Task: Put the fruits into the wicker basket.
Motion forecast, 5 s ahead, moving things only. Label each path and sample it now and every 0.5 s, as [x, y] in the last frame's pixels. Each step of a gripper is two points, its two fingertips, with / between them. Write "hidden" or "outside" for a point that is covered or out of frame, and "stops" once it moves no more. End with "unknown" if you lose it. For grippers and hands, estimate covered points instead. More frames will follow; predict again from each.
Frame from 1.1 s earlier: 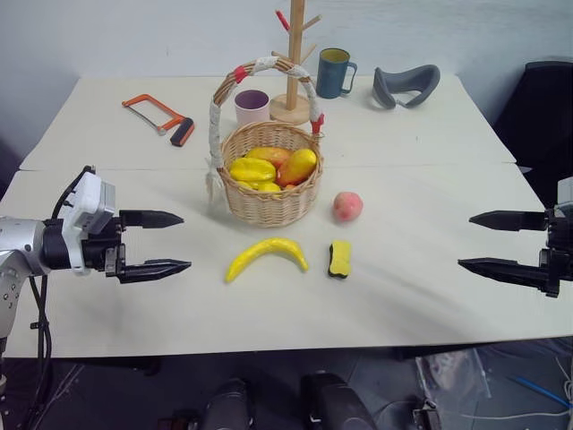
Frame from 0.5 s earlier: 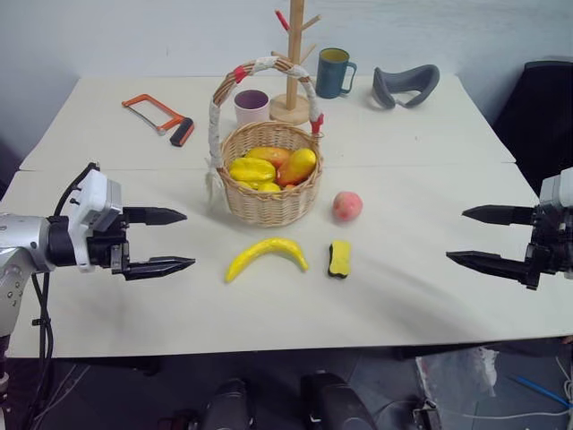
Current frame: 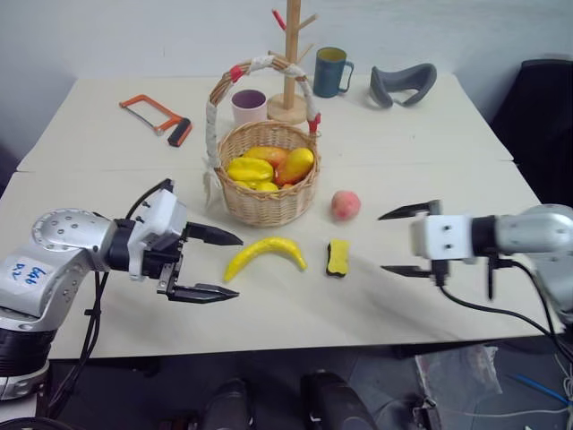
yellow and black sponge: [338, 259] [336, 257] [350, 254] [435, 260] [467, 267] [468, 268] [474, 271] [476, 272] [473, 271] hidden [468, 265]
yellow banana: [266, 254] [266, 254] [268, 253] [269, 253] [266, 254] [269, 253] [278, 245] [296, 201] [277, 146] [269, 163] [263, 164]
pink peach: [346, 206] [346, 206] [349, 206] [349, 206] [346, 206] [350, 206] [356, 206] [358, 207] [355, 206] [352, 205] [348, 203]
wicker basket with handle: [264, 161] [264, 161] [268, 161] [270, 161] [267, 161] [271, 160] [279, 160] [282, 160] [277, 160] [273, 160] [267, 158]
left gripper: [244, 243]/[240, 294] [249, 235]/[248, 287] [253, 227]/[254, 279] [273, 212]/[273, 264] [262, 218]/[266, 264] [251, 236]/[259, 269] [257, 243]/[266, 261] [267, 206]/[270, 215] [260, 166]/[265, 175] [264, 193]/[267, 228] [266, 204]/[270, 243]
right gripper: [377, 219]/[380, 267] [332, 232]/[343, 269] [349, 252]/[355, 263] [438, 254]/[434, 267] [461, 227]/[445, 258] [429, 215]/[413, 260] [400, 227]/[388, 277] [399, 223]/[387, 271] [394, 219]/[377, 263] [396, 211]/[370, 241] [364, 184]/[339, 205]

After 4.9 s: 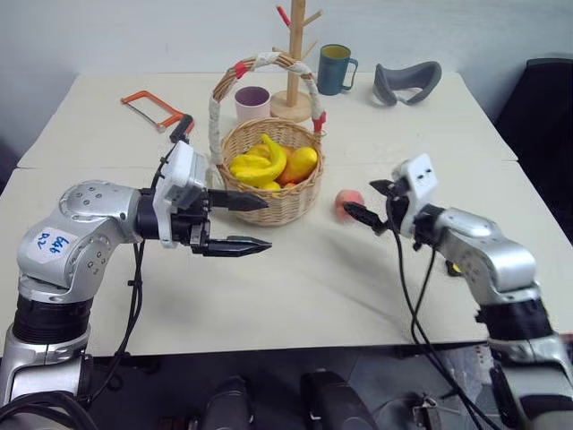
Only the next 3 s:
yellow banana: [263, 164] [261, 163] [256, 162] [254, 153] [249, 155] [274, 152] [407, 138]
pink peach: [349, 204] [345, 198] [293, 139] [280, 171] [273, 170] [294, 170] [415, 165]
wicker basket with handle: [268, 159] [265, 157] [260, 156] [255, 154] [249, 154] [276, 151] [423, 136]
left gripper: [269, 205]/[272, 245] [258, 199]/[263, 238] [210, 173]/[223, 204] [210, 169]/[225, 199] [219, 158]/[236, 190] [232, 153]/[247, 188] [263, 154]/[275, 190]
right gripper: [369, 183]/[342, 205] [346, 190]/[326, 204] [293, 136]/[269, 150] [295, 131]/[266, 153] [318, 107]/[289, 119] [326, 112]/[316, 122] [481, 121]/[475, 129]

